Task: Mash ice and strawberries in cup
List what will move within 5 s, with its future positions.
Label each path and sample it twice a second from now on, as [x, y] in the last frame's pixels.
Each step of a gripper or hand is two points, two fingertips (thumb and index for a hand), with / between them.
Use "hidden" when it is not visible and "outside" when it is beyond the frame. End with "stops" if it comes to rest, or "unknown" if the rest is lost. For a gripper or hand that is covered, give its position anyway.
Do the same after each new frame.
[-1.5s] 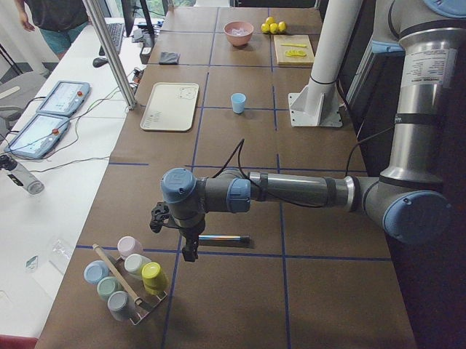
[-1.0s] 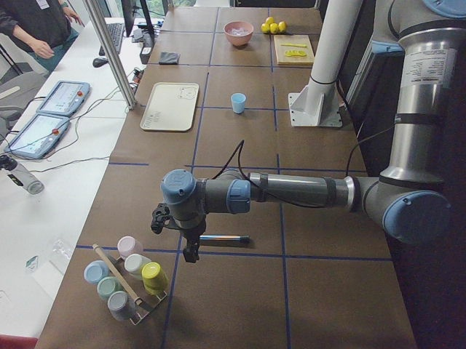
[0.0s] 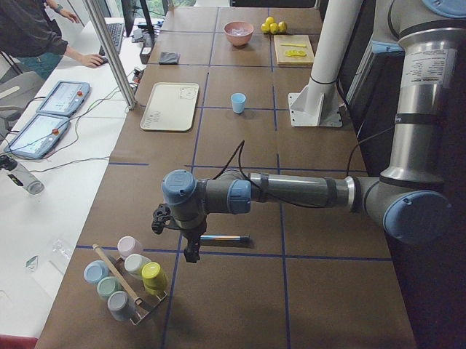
hand on the left: [101, 57]/[104, 62] [102, 56]/[105, 61] [102, 56]/[106, 61] [103, 56]/[106, 60] [103, 56]/[106, 60] [103, 56]/[106, 60] [101, 51]/[104, 55] [99, 47]/[102, 49] [91, 43]/[95, 45] [77, 40]/[81, 43] outside
hand on the right: [73, 21]/[79, 23] [78, 24]/[84, 25] [84, 27]/[89, 27] [92, 29]/[97, 28] [102, 29]/[108, 28] [113, 28]/[119, 28] [101, 29]/[109, 28] [89, 30]/[99, 28] [83, 31]/[94, 28] [82, 31]/[93, 28] outside
robot's right gripper: [238, 14]/[236, 9] [232, 25]/[230, 19] [231, 33]/[231, 27] [233, 36]/[232, 31] [235, 38]/[235, 33] [238, 39]/[238, 34] [238, 40]/[237, 35] [238, 40]/[238, 35] [239, 39]/[238, 37] [237, 36]/[237, 34] [233, 29]/[233, 27]

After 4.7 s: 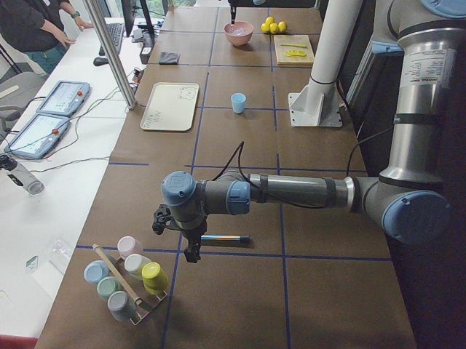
ice cube: [233, 23] [231, 35] [229, 46] [227, 57] [230, 71] [235, 84] [238, 96] hidden hidden hidden hidden
robot's right gripper: [236, 32]/[236, 30] [229, 29]/[229, 27] [226, 41]/[225, 38] [230, 64]/[229, 62] [236, 87]/[236, 84] [239, 98]/[239, 94] [241, 101]/[241, 97] [240, 101]/[240, 92] [225, 83]/[225, 74] [220, 57]/[218, 50] [228, 36]/[223, 30]

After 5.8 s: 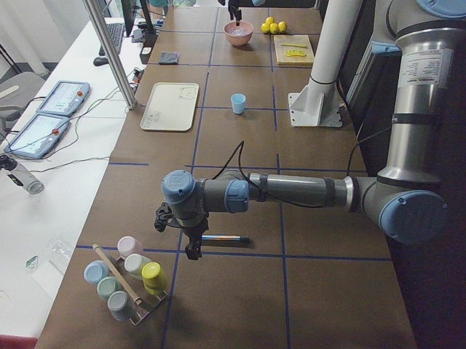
ice cube: [240, 32] [240, 32] [240, 32] [240, 32] [236, 29] [229, 24] [224, 22] [224, 40] [227, 64] hidden hidden
robot's right gripper: [241, 33]/[236, 28] [243, 38]/[238, 33] [244, 40]/[239, 35] [244, 41]/[240, 38] [243, 40]/[241, 39] [238, 34]/[237, 32] [227, 29]/[227, 28] [227, 47]/[227, 45] [230, 70]/[231, 68] [237, 92]/[238, 90] [239, 101]/[239, 98]

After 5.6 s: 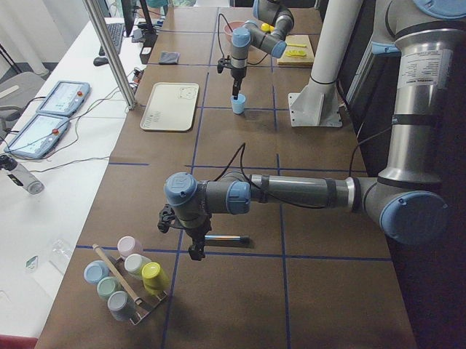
robot's right gripper: [238, 103]/[241, 96] [229, 92]/[232, 83] [225, 63]/[225, 55] [230, 36]/[227, 29] [241, 30]/[237, 25] [243, 32]/[240, 27] [245, 36]/[242, 30] [246, 39]/[243, 34] [247, 40]/[244, 35] [246, 39]/[244, 37] [244, 37]/[243, 35]

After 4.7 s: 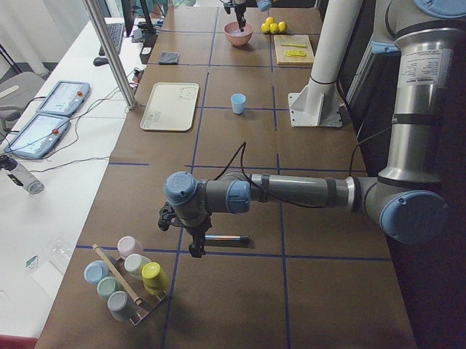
ice cube: [242, 31] [236, 26] [231, 28] [229, 43] [228, 59] [232, 80] [235, 91] hidden hidden hidden hidden
robot's left gripper: [203, 253]/[209, 228] [203, 253]/[209, 228] [203, 254]/[209, 229] [202, 253]/[209, 228] [201, 252]/[208, 227] [202, 252]/[208, 228] [202, 252]/[208, 228] [201, 252]/[208, 228] [201, 252]/[208, 227] [197, 252]/[206, 228] [199, 262]/[209, 238]
robot's right gripper: [246, 39]/[244, 37] [241, 33]/[240, 32] [232, 32]/[231, 30] [227, 47]/[227, 46] [231, 67]/[231, 65] [237, 90]/[238, 87] [239, 99]/[239, 96] [239, 102]/[240, 96] [232, 96]/[233, 87] [211, 73]/[214, 65] [202, 48]/[202, 41]

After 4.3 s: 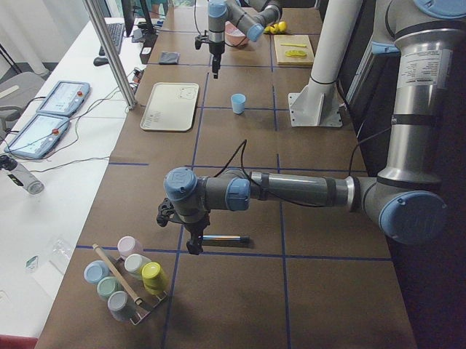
robot's left gripper: [200, 250]/[207, 226] [199, 260]/[209, 236] [190, 257]/[201, 234] [180, 247]/[192, 224] [179, 233]/[189, 210] [186, 209]/[194, 187] [206, 201]/[211, 181] [224, 200]/[227, 182] [229, 203]/[232, 186] [232, 205]/[234, 189] [233, 203]/[235, 192]
robot's right gripper: [218, 82]/[220, 73] [203, 59]/[205, 52] [206, 31]/[204, 25] [223, 13]/[219, 7] [239, 10]/[238, 4] [244, 10]/[242, 4] stops

